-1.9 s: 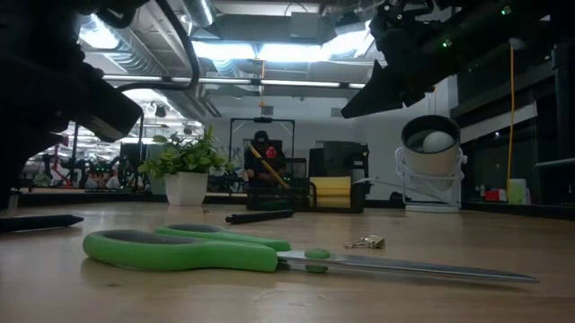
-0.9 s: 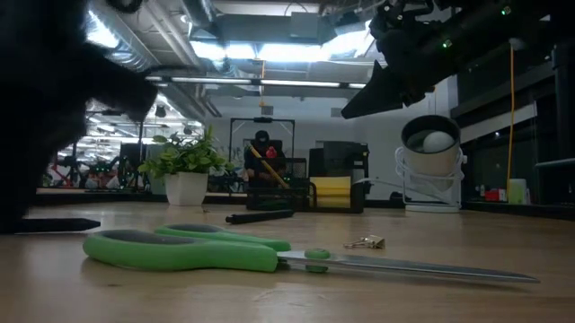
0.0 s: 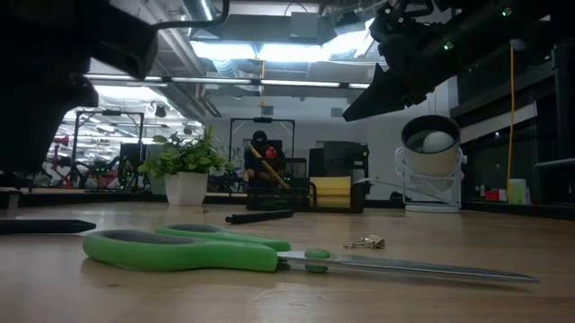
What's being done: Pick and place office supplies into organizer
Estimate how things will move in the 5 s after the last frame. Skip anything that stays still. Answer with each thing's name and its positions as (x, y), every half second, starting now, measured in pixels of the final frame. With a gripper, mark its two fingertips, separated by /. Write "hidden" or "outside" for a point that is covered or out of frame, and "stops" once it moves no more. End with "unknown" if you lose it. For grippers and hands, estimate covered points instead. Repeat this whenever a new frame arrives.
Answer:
black pen: (25, 227) (25, 227) (23, 228) (23, 228) (61, 179) (116, 149) (171, 118) (220, 114) (262, 103) (274, 108) (284, 107)
robot's left gripper: (30, 170)/(15, 167) outside outside outside (54, 184)/(48, 183) (99, 118)/(96, 115) (183, 107)/(181, 105) (223, 118)/(223, 117) (271, 100)/(271, 99) (279, 106)/(280, 104) (286, 102)/(287, 101)
robot's right gripper: (343, 116)/(343, 116) (342, 115)/(343, 115) (342, 115)/(343, 115) (342, 115)/(343, 115) (342, 115)/(343, 115) (343, 116)/(343, 116) (344, 117)/(344, 117) (343, 117)/(344, 117) (343, 116)/(344, 116) (337, 106)/(338, 107) (332, 108)/(333, 108)

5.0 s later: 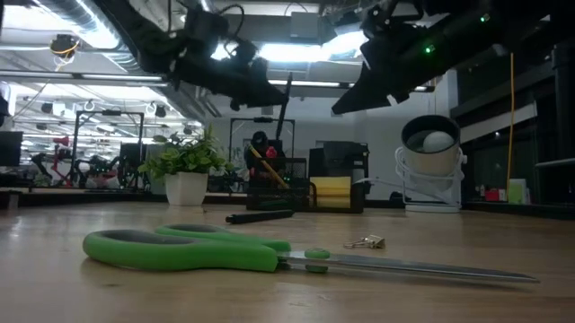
black pen: (284, 107) (292, 135) (294, 138) (301, 136) (304, 136) (301, 147) (297, 169) hidden hidden hidden hidden
robot's left gripper: (286, 102)/(287, 101) (294, 132)/(295, 131) (296, 136)/(298, 135) (304, 135)/(305, 135) (306, 136)/(307, 136) (303, 142)/(305, 142) (303, 138)/(307, 137) (305, 111)/(308, 110) (282, 110)/(283, 112) (271, 125)/(273, 124) (274, 185)/(277, 185)
robot's right gripper: (332, 108)/(333, 108) (331, 120)/(332, 120) stops

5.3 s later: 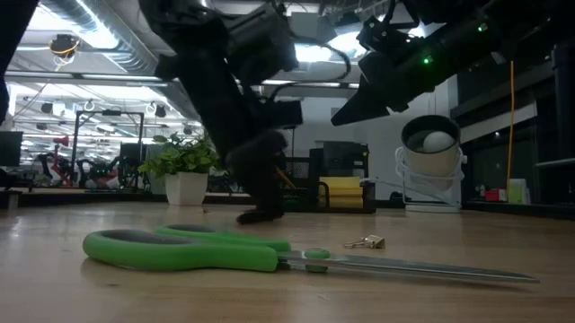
black pen: (260, 217) (244, 217) (228, 216) (222, 216) (228, 216) (223, 215) (213, 215) (204, 213) (212, 194) (260, 156) (301, 118)
robot's left gripper: (275, 211)/(278, 213) (274, 200)/(275, 202) (221, 172)/(227, 172) (214, 183)/(224, 182) (214, 207)/(224, 206) (220, 206)/(231, 206) (218, 216)/(228, 216) (217, 217)/(222, 218) (228, 205)/(230, 206) (279, 156)/(281, 156) (317, 104)/(318, 103)

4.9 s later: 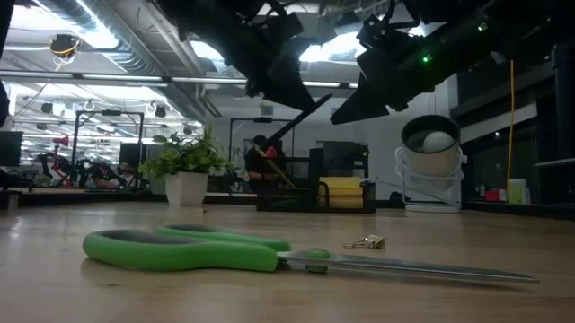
black pen: (295, 122) (307, 109) (302, 105) (304, 111) (307, 123) (305, 134) hidden hidden hidden hidden hidden
robot's left gripper: (311, 109)/(312, 109) (324, 87)/(326, 86) (305, 86)/(306, 85) (309, 97)/(310, 96) (312, 113)/(314, 112) (307, 119)/(308, 118) (307, 122)/(310, 121) (309, 126)/(313, 124) (313, 111)/(318, 108) (315, 81)/(319, 79) (263, 52)/(263, 49)
robot's right gripper: (330, 119)/(331, 119) (330, 119)/(331, 119) (328, 115)/(329, 115) (328, 115)/(329, 115) (328, 115)/(329, 115) (328, 115)/(329, 115) (328, 115)/(329, 115) (328, 115)/(329, 115) (328, 115)/(329, 115) (328, 115)/(329, 115) (322, 111)/(323, 111)

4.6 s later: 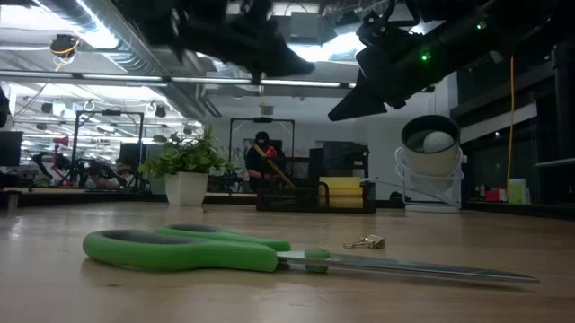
gold binder clip: (367, 242) (367, 242) (367, 242) (367, 242) (367, 242) (367, 242) (367, 242) (364, 242) (358, 240) (353, 238) (345, 238)
robot's left gripper: (310, 70)/(313, 68) (249, 59)/(248, 55) (232, 50)/(227, 45) (209, 73)/(201, 67) (182, 109)/(174, 103) (187, 96)/(180, 89) stops
robot's right gripper: (328, 115)/(329, 115) (322, 110)/(323, 111) (351, 83)/(347, 87) (392, 37)/(379, 51) (387, 180)/(366, 178) (379, 246)/(359, 236) (379, 254)/(357, 244) (372, 254)/(358, 248) (366, 254)/(356, 249) (324, 212)/(318, 210) (327, 191)/(321, 191)

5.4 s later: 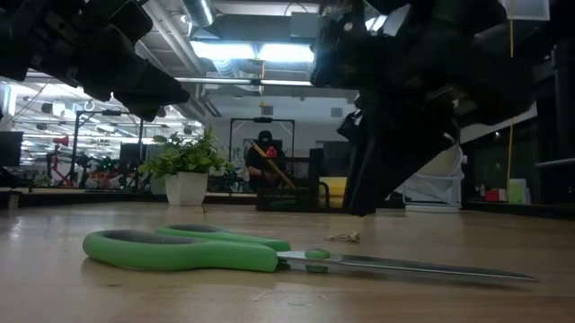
robot's right gripper: (346, 210)/(339, 209) (350, 222)/(337, 218) (351, 251)/(337, 243) (360, 258)/(350, 250) (362, 259)/(355, 253) (361, 258)/(355, 253) (343, 223)/(337, 220) (317, 183)/(314, 181) (290, 141)/(289, 139) (287, 147)/(287, 145) (292, 167)/(293, 165)

